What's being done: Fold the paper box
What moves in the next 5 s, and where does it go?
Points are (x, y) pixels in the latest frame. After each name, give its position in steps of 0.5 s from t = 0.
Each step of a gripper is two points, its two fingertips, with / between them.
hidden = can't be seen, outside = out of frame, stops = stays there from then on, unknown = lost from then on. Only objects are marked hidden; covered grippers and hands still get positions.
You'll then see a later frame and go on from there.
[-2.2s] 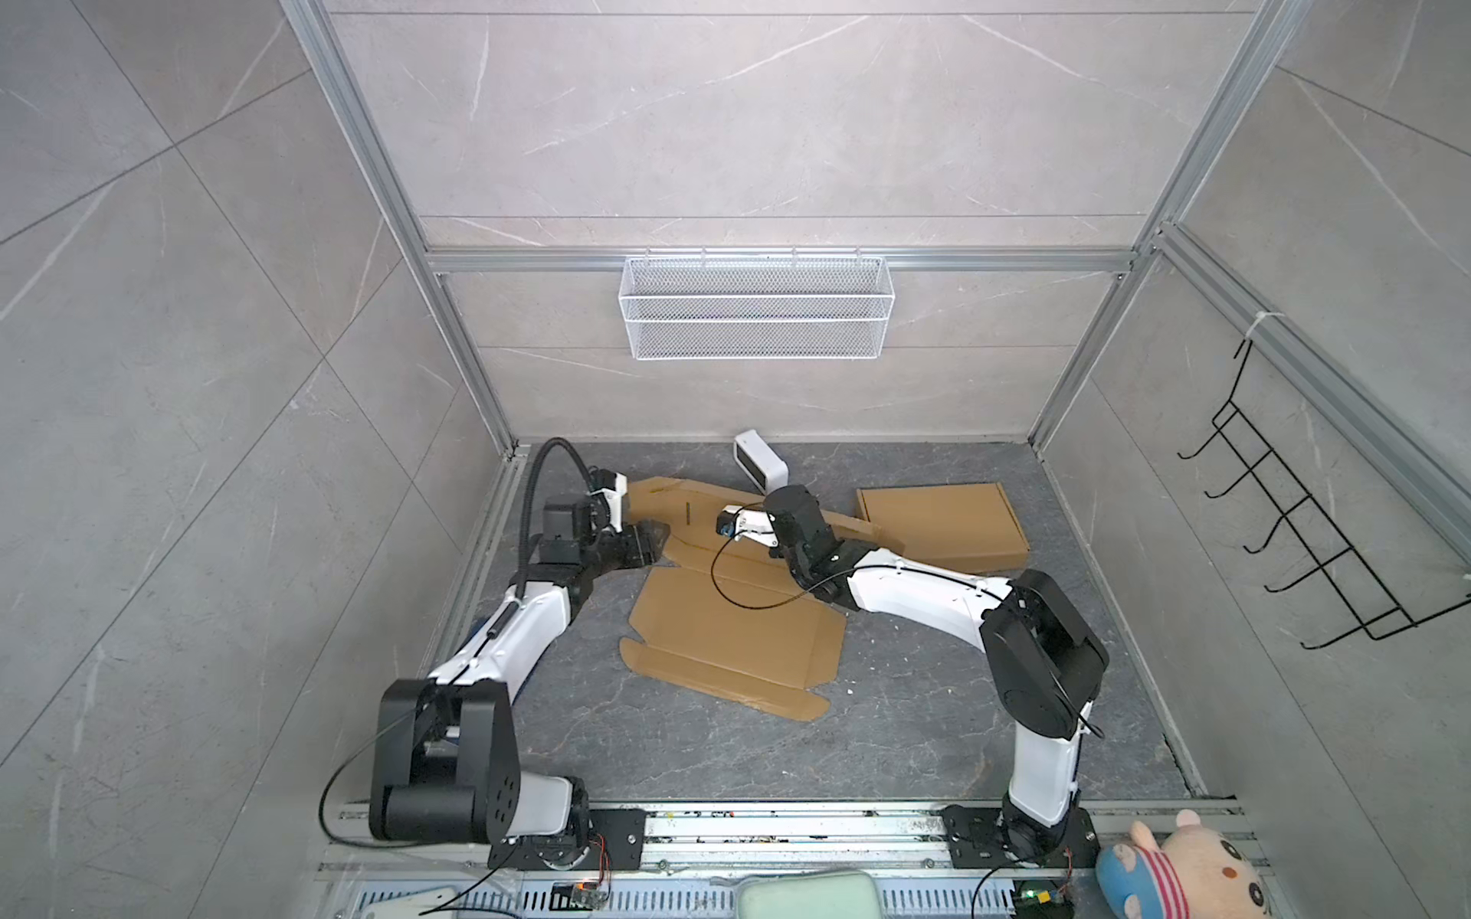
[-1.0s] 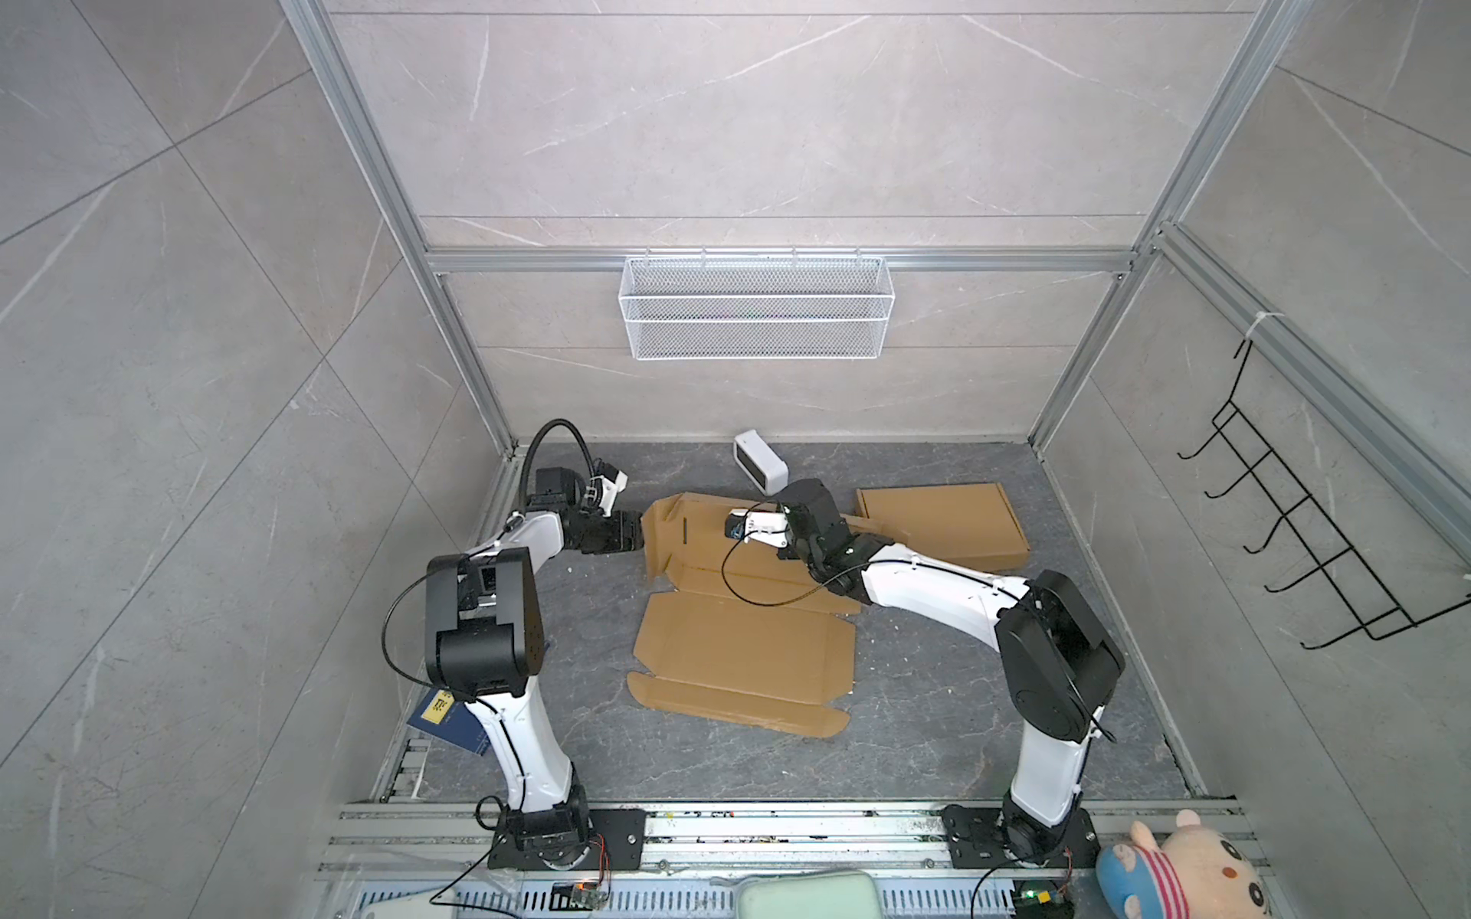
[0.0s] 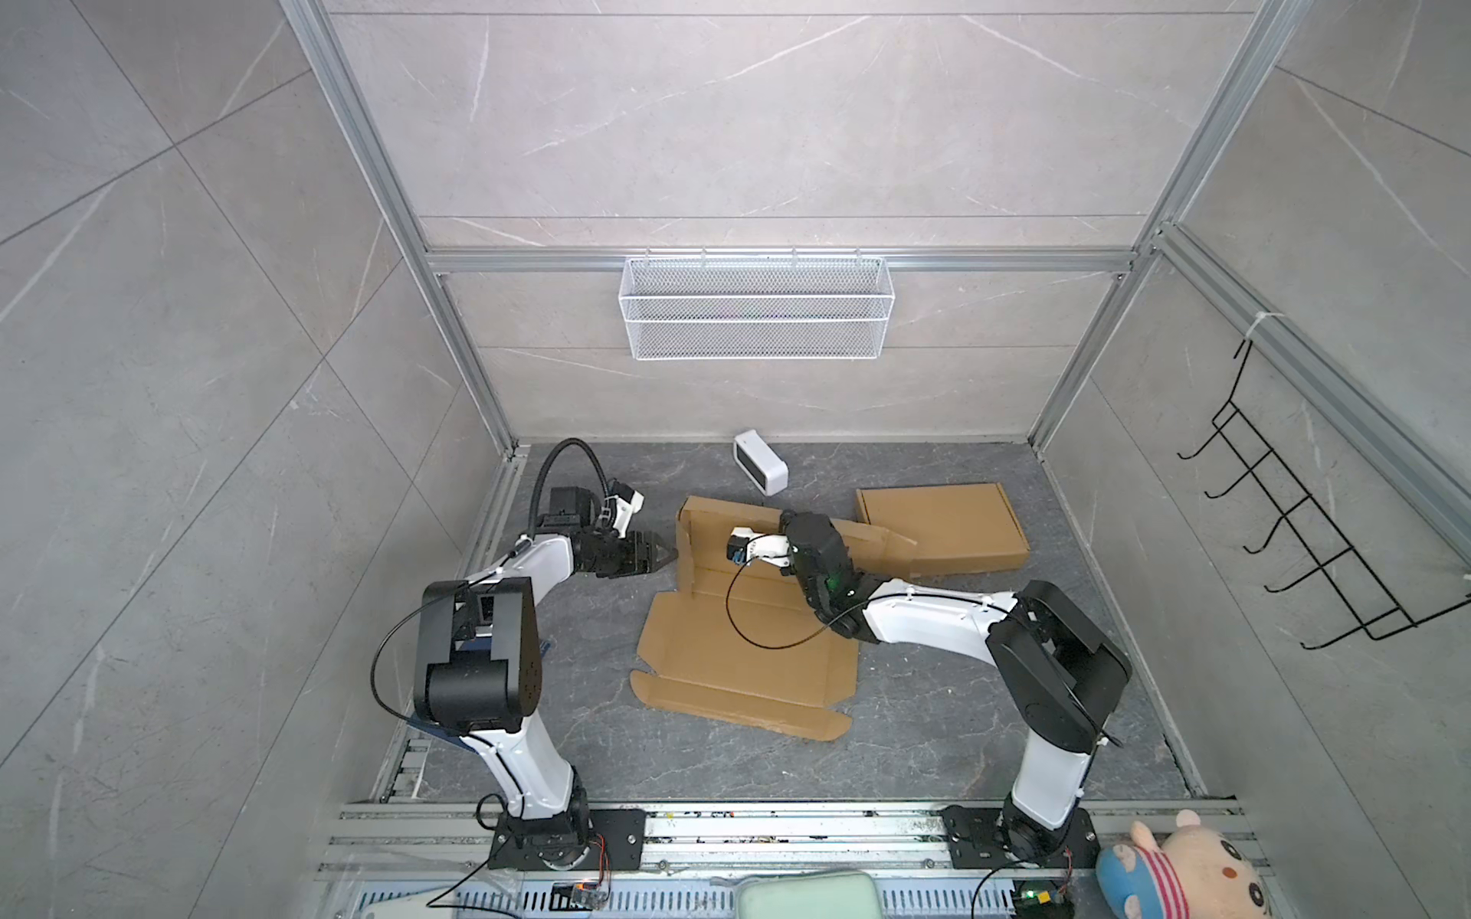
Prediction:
robot's left gripper: (652, 559)/(677, 555) (667, 547)/(693, 547) (673, 545)/(695, 547) (672, 542)/(689, 543) (670, 544)/(686, 544) (676, 542)/(687, 543) (674, 543)/(690, 545) (676, 531)/(690, 533) (673, 529)/(676, 530) (671, 535)/(674, 535) (665, 544)/(668, 544)
robot's right gripper: (787, 512)/(787, 510) (783, 509)/(783, 507) (780, 512)/(780, 510) (776, 516)/(776, 514) (772, 520)/(772, 517) (752, 520)/(752, 508) (741, 521)/(740, 519) (737, 526)/(736, 524) (735, 527)/(735, 525) (744, 538)/(748, 511) (847, 477)/(876, 474)

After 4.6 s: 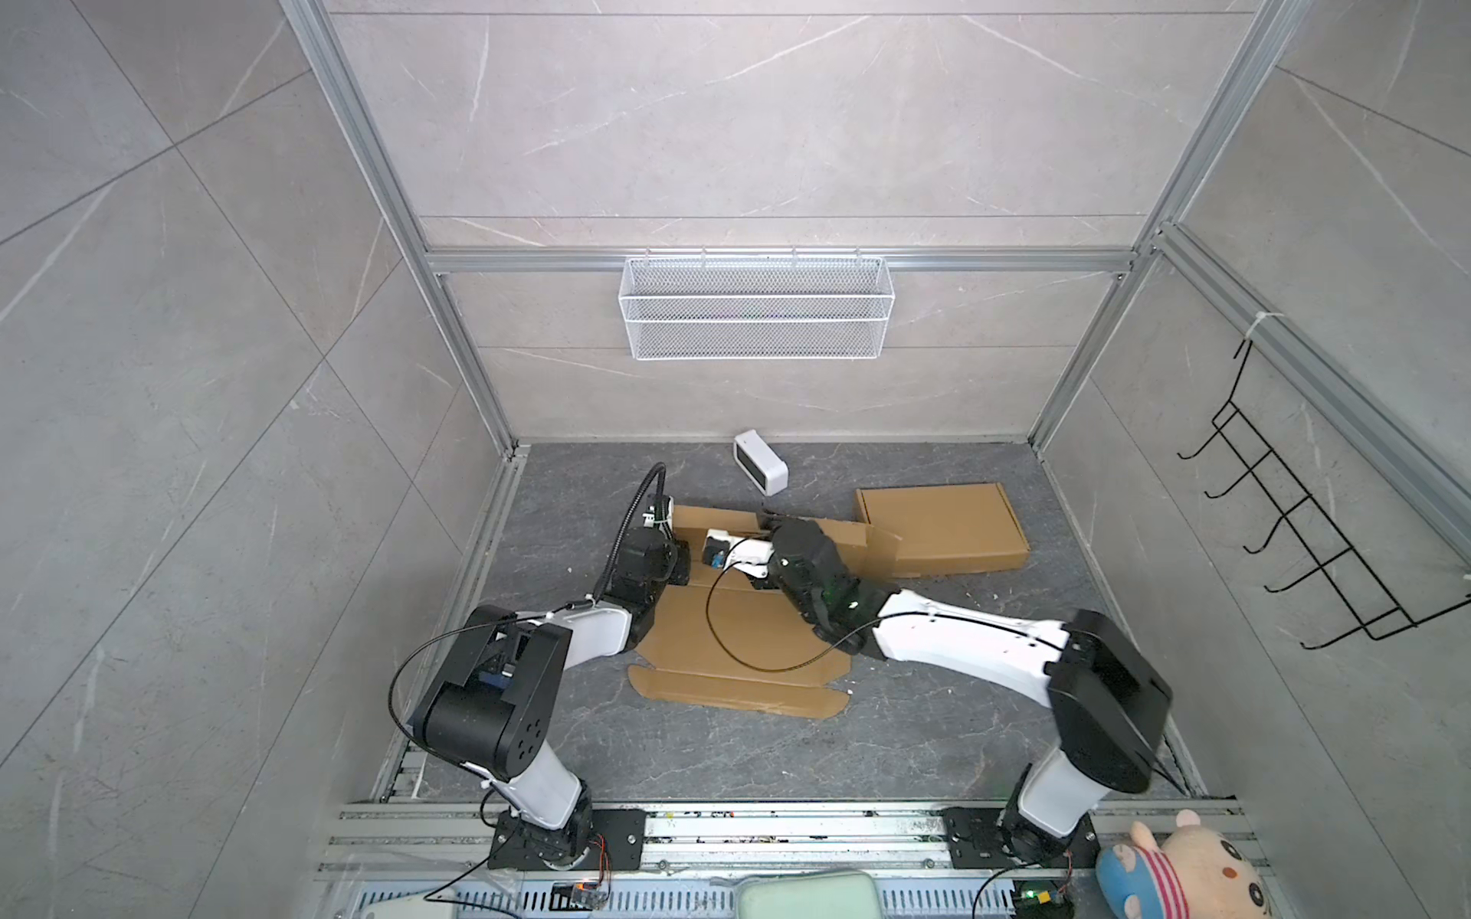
robot's left gripper: (669, 536)/(672, 536) (665, 545)/(668, 545) (666, 549)/(669, 549) (667, 549)/(670, 550) (668, 550)/(671, 550) (656, 557)/(659, 557) stops
robot's right gripper: (750, 535)/(760, 506) (854, 495)/(885, 498) (836, 534)/(871, 548) (823, 534)/(856, 550) (806, 536)/(832, 550) (799, 533)/(826, 547) (846, 587)/(871, 597) (829, 603)/(855, 612) (824, 599)/(843, 607) (805, 589)/(819, 593) (791, 585)/(802, 589)

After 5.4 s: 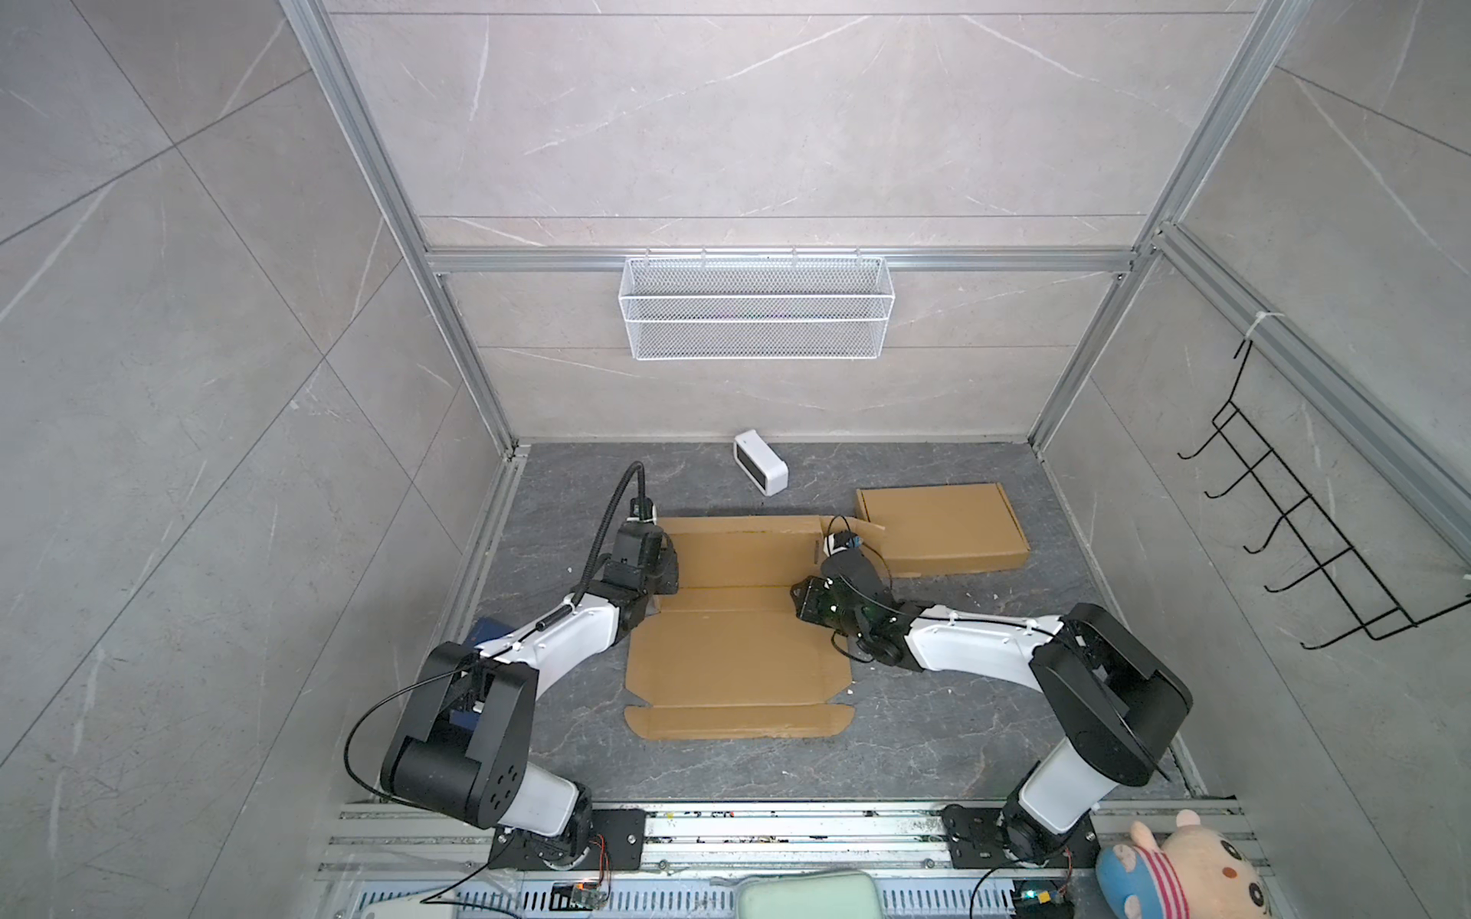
robot's right gripper: (792, 589)/(804, 593) (821, 609)/(847, 620) (810, 594)/(832, 602) (796, 601)/(821, 601) (803, 606)/(832, 603) (834, 624)/(848, 624) (829, 647)/(838, 648) (876, 543)/(912, 530) (862, 561)/(881, 544) (866, 554)/(868, 553) (856, 546)/(858, 545)

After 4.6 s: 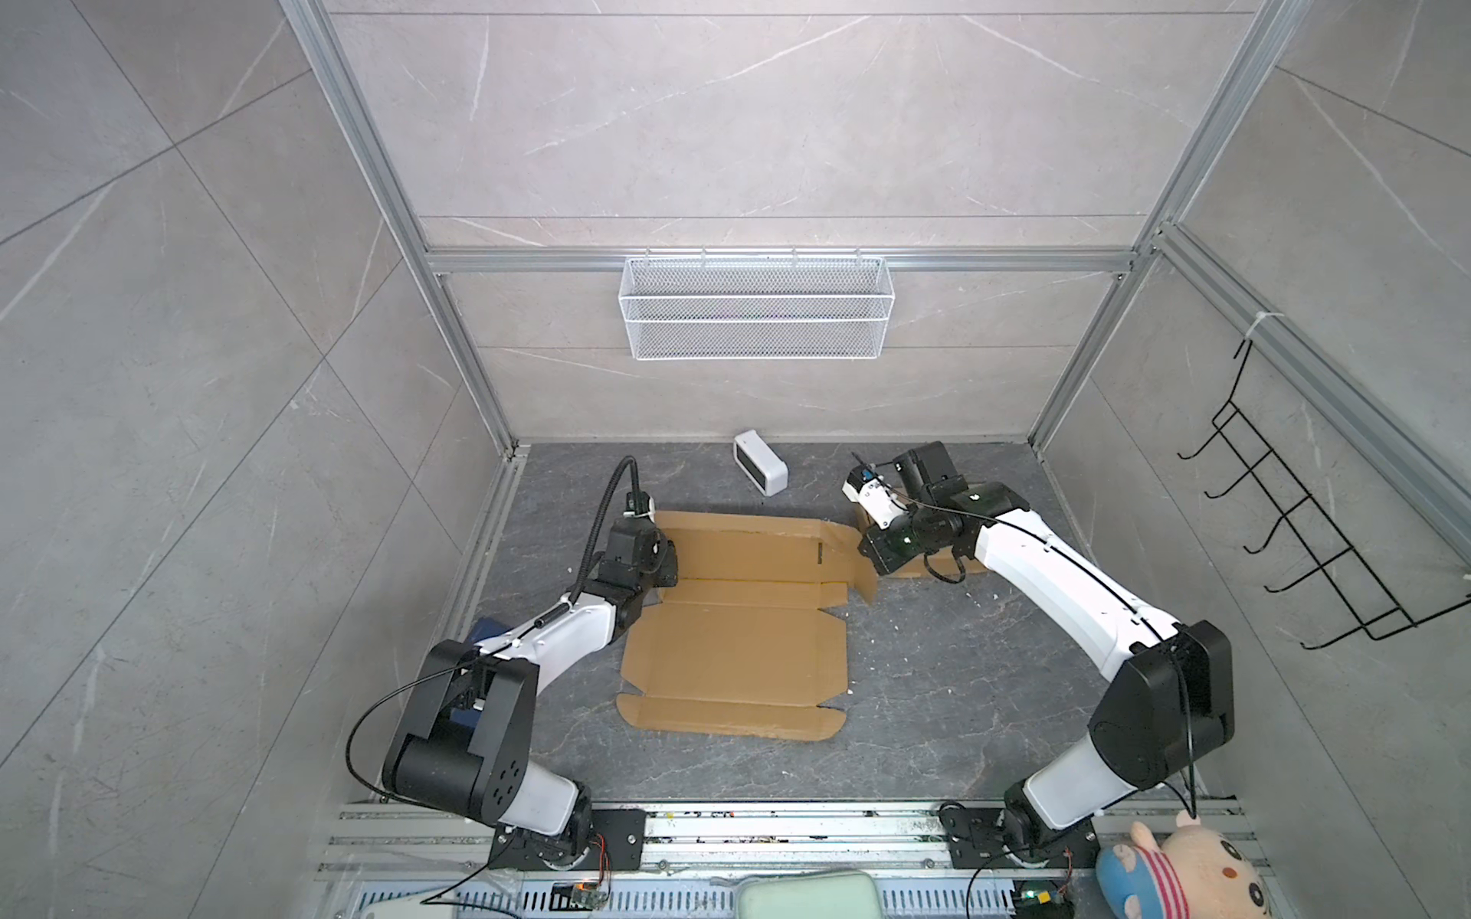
robot's right gripper: (861, 551)/(864, 549) (854, 547)/(855, 547) (854, 566)/(856, 565) (830, 576)/(832, 576) (807, 575)/(820, 575) (809, 554)/(831, 557) (856, 522)/(876, 528) (899, 517)/(926, 519) (862, 561)/(884, 551) (825, 577)/(848, 560) (814, 554)/(837, 540)

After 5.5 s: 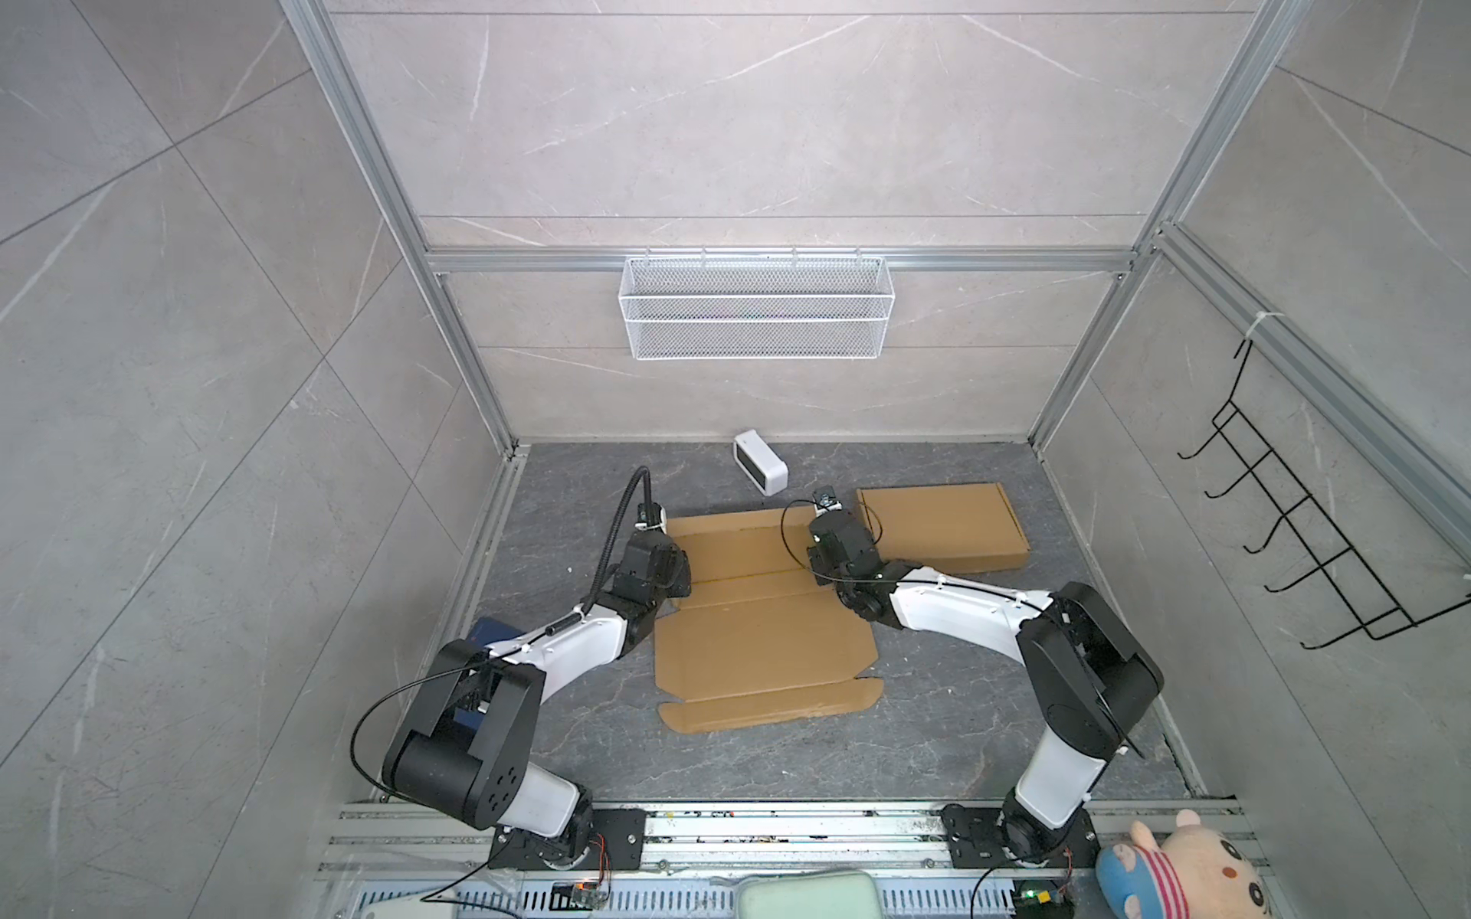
foldable brown cardboard box: (758, 620) (761, 622) (751, 623) (740, 625) (726, 639) (713, 652) (712, 644) (717, 636) stops
robot's left gripper: (669, 557)/(672, 557) (674, 558)/(677, 558) (673, 546)/(676, 546) (663, 546)/(666, 547) (654, 567)/(657, 568) (641, 591)/(644, 592) (644, 603)/(647, 604) (641, 603)/(651, 606) (638, 596)/(658, 603) (633, 569)/(670, 581) (610, 515)/(663, 534)
robot's right gripper: (834, 537)/(837, 536) (831, 543)/(844, 540) (823, 552)/(862, 541) (831, 546)/(877, 534) (846, 533)/(892, 523) (843, 557)/(885, 548) (843, 568)/(883, 560) (841, 570)/(880, 563) (838, 573)/(876, 567) (829, 578)/(875, 572) (848, 552)/(901, 550)

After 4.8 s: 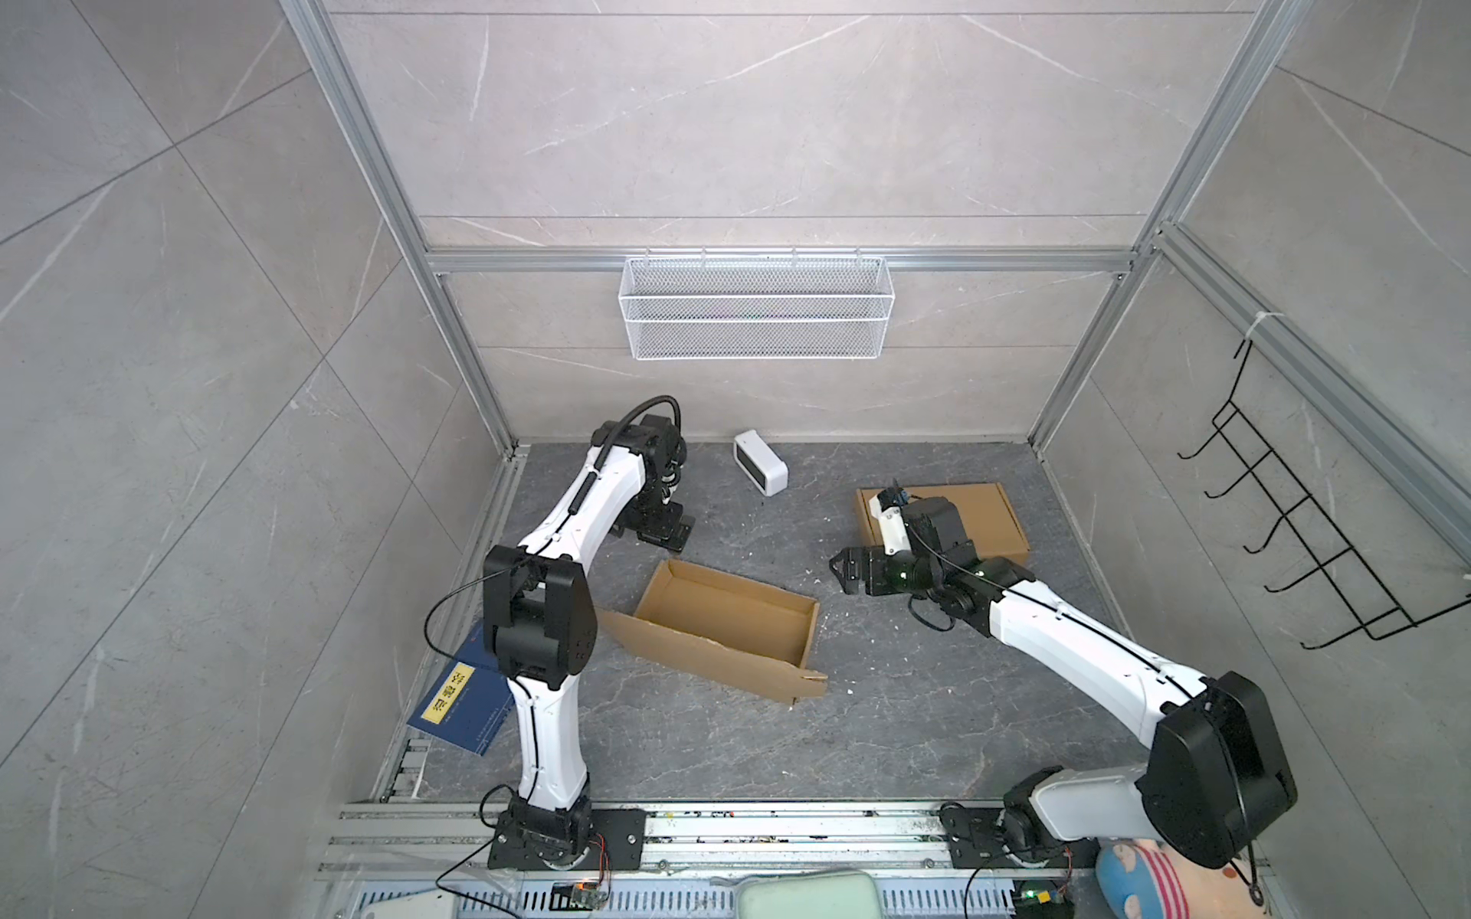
foldable brown cardboard box: (717, 627) (717, 627) (717, 627) (717, 627) (717, 623) (739, 605) (733, 602) (709, 607) (703, 609) (707, 607) (722, 588)
robot's left gripper: (621, 535)/(673, 552) (564, 496)/(624, 504) (545, 538)/(594, 520) (542, 546)/(597, 527) (555, 548)/(605, 528) (557, 548)/(604, 529) (558, 548)/(604, 530) (553, 552)/(596, 533) (552, 567)/(593, 548) (553, 579)/(595, 559) (546, 570)/(589, 550)
robot's right gripper: (832, 564)/(882, 560) (878, 522)/(919, 534) (794, 555)/(834, 546) (758, 605)/(788, 578) (746, 585)/(769, 565) (780, 566)/(796, 563) (814, 610)/(836, 616) (767, 661)/(794, 664) (794, 570)/(826, 554) (780, 579)/(804, 568) (819, 590)/(833, 589)

